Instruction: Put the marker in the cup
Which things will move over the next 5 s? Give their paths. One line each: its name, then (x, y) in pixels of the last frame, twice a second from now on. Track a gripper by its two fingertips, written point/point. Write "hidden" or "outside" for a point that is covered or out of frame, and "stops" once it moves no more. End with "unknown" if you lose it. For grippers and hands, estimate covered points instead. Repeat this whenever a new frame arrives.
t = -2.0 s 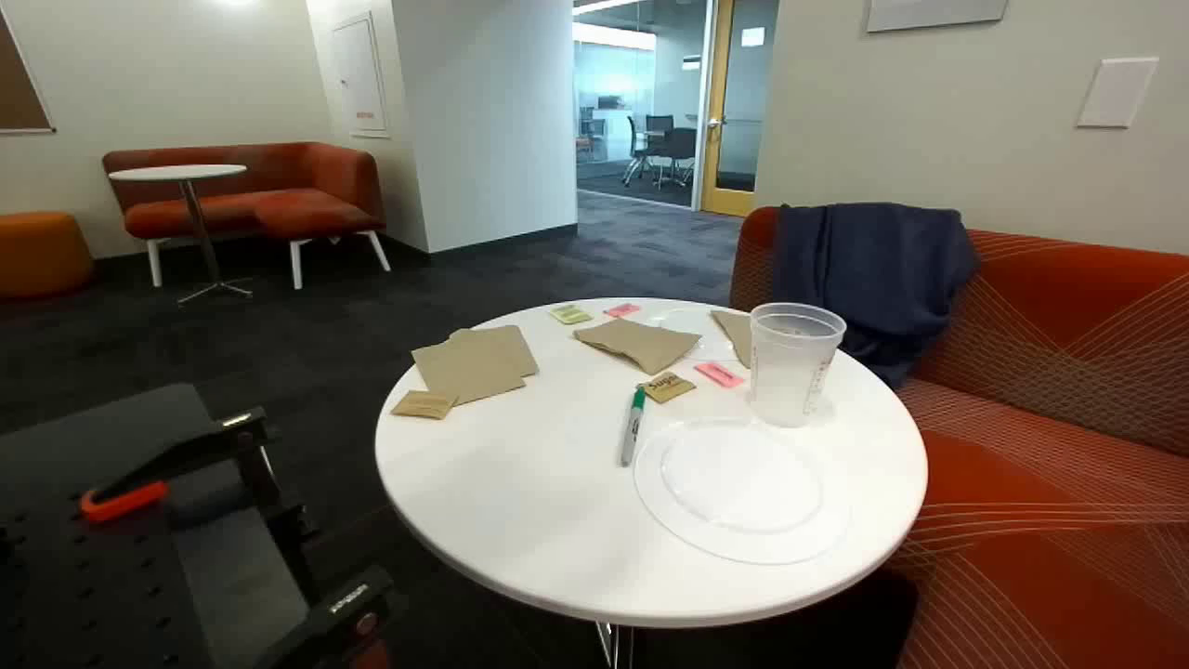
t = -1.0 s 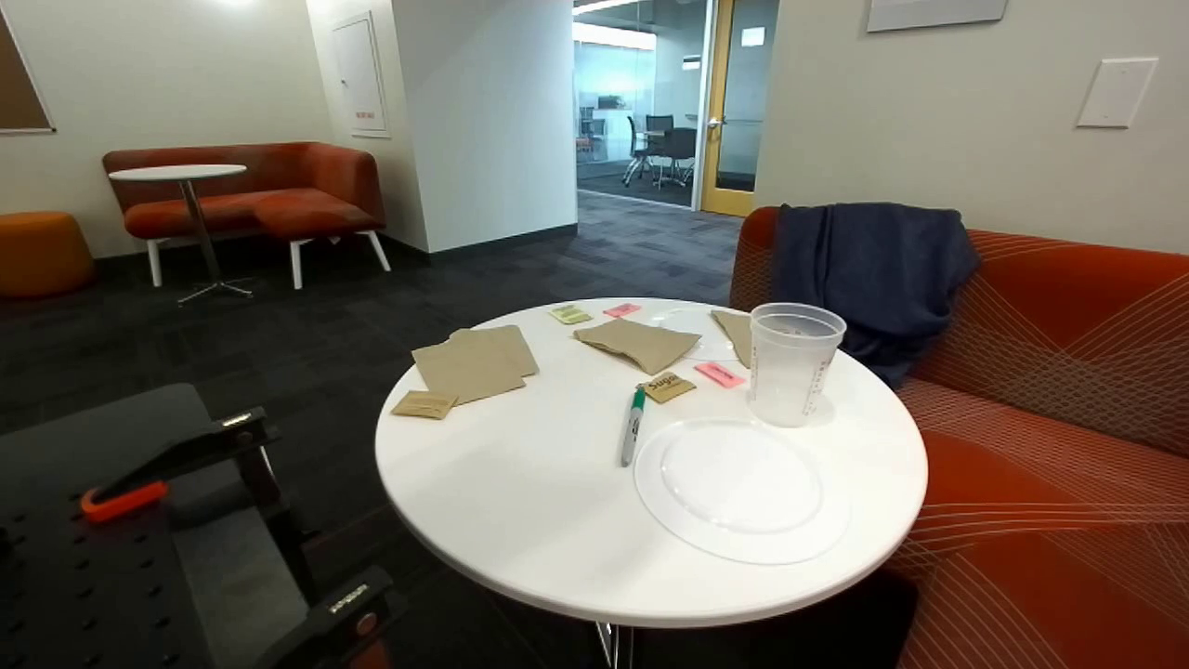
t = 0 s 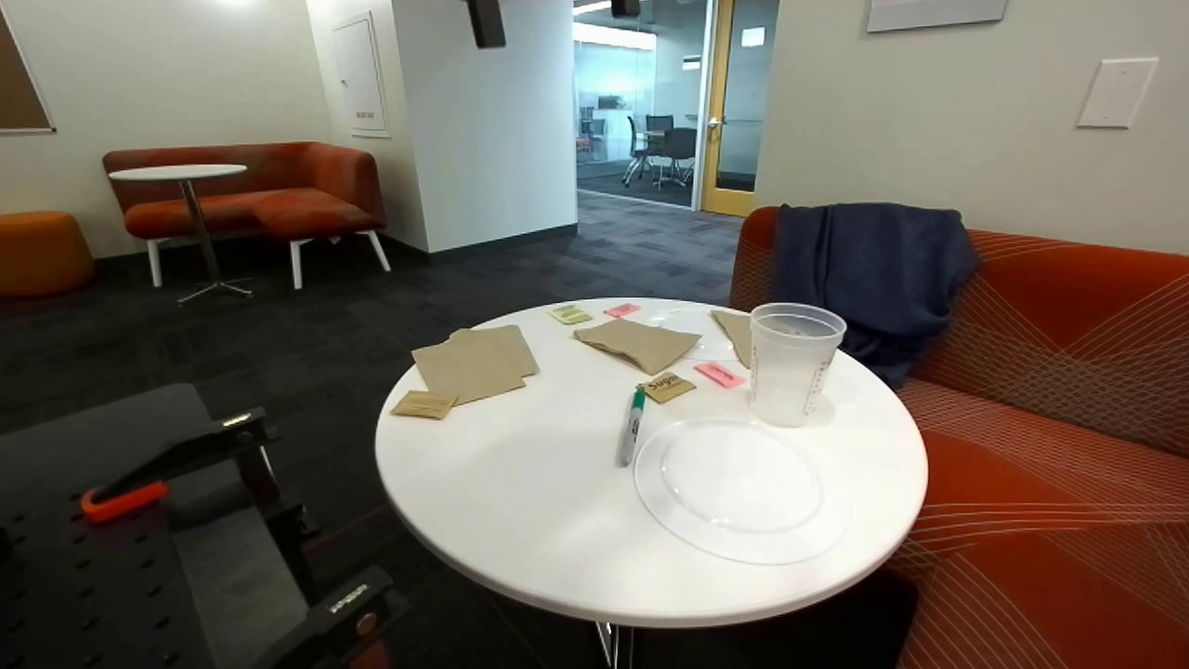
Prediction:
gripper: (624, 16)/(499, 44) (629, 160)/(512, 167) (635, 256)/(525, 255) (643, 309)/(541, 304) (662, 336)/(564, 334) (665, 340)/(568, 338) (659, 363)/(564, 359) (661, 378)/(571, 375) (669, 392)/(580, 390) (669, 399)/(584, 396) (676, 406)/(595, 403)

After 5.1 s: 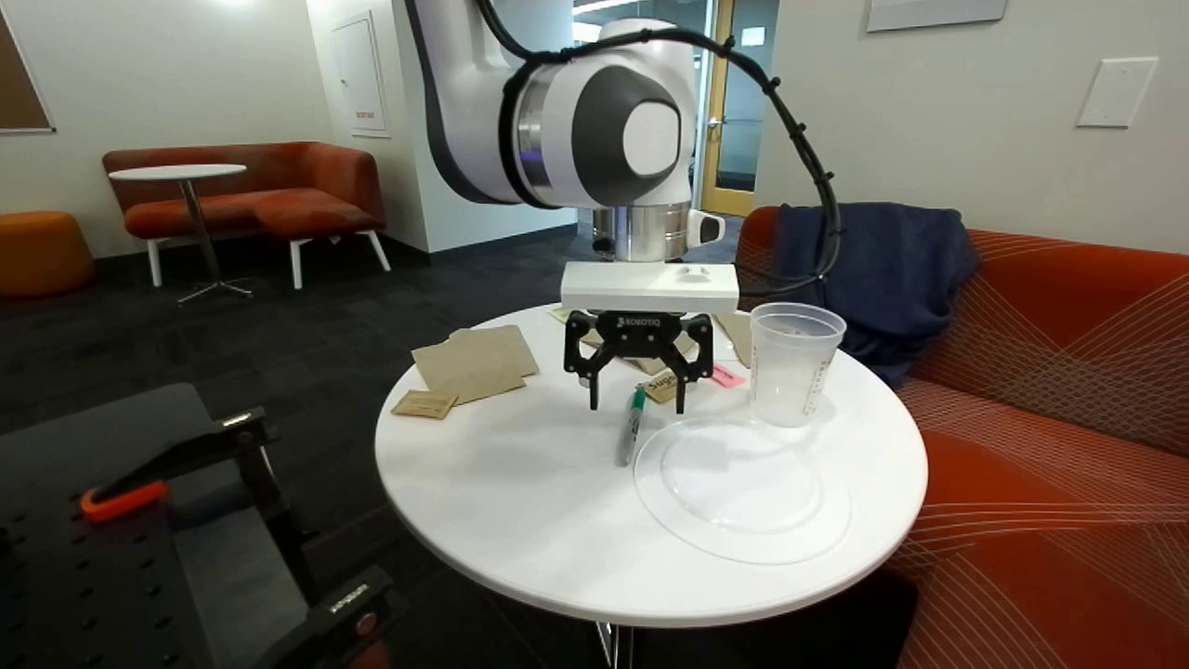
green-capped marker: (632, 426) (637, 423) (643, 420) (645, 366) (646, 273) (646, 191) (651, 174) (688, 171) (717, 172) (731, 176) (752, 167)
gripper: (676, 408)/(598, 406) (658, 410)/(624, 409) (649, 404)/(637, 404) (656, 359)/(644, 358) (657, 269)/(644, 269) (660, 187)/(647, 187) (660, 178)/(647, 178) (704, 167)/(692, 170) (752, 150)/(740, 155) (748, 162)/(739, 167) (780, 139)/(775, 146)

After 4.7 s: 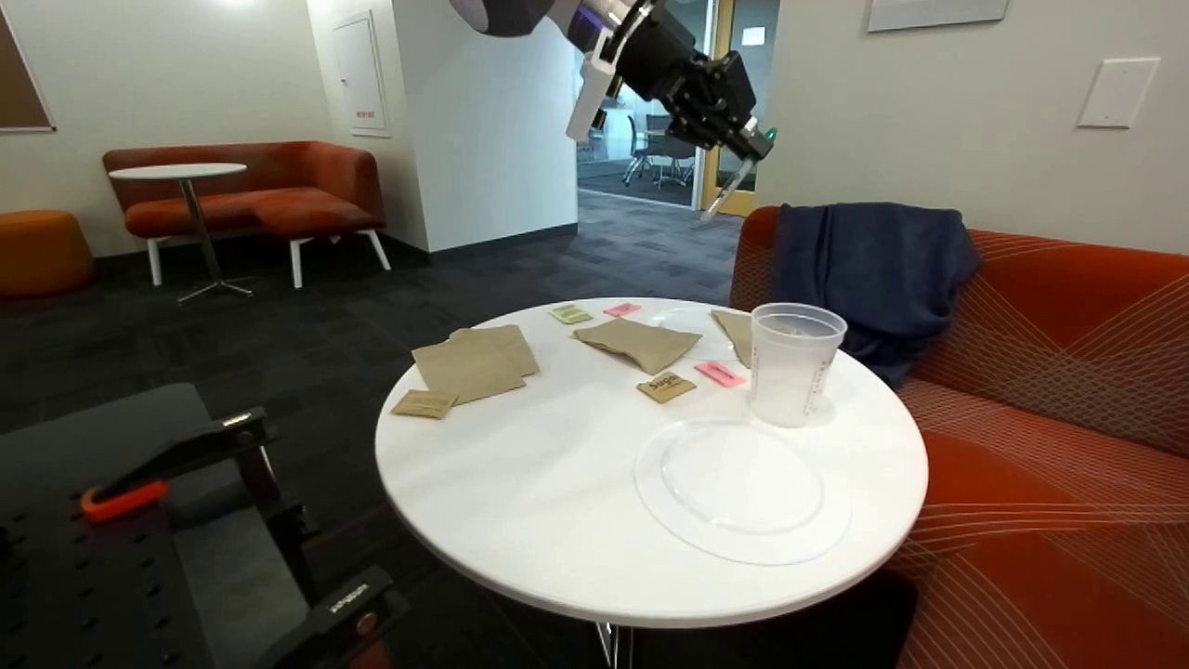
green-capped marker: (738, 177) (765, 158) (791, 156) (815, 179) (821, 188) (831, 177) (823, 184) (819, 216) (816, 248) (813, 280) (811, 310)
gripper: (761, 155)/(754, 160) (793, 126)/(789, 134) (815, 125)/(811, 132) (837, 148)/(834, 152) (840, 160)/(837, 164) (850, 146)/(847, 149) (837, 156)/(836, 156) (834, 189)/(833, 189) (831, 226)/(830, 224) (827, 249)/(827, 247) (828, 265)/(828, 263)

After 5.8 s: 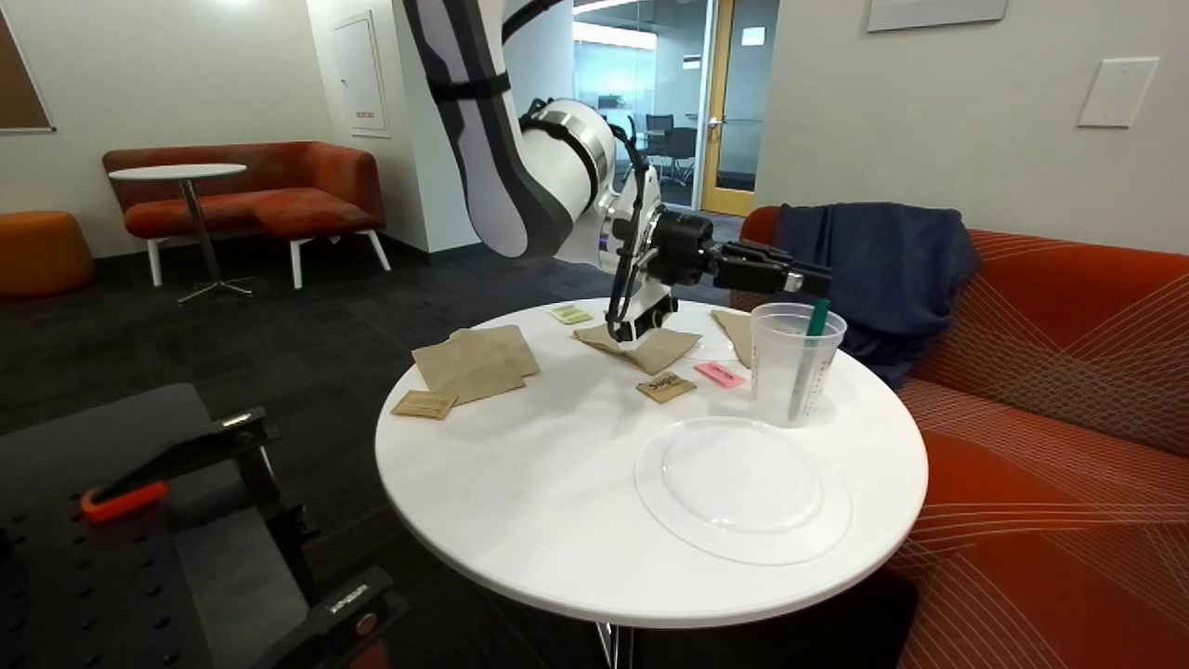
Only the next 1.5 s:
gripper: (823, 292)/(823, 285) (818, 280)/(820, 265) (824, 204)/(829, 190) (814, 103)/(821, 100)

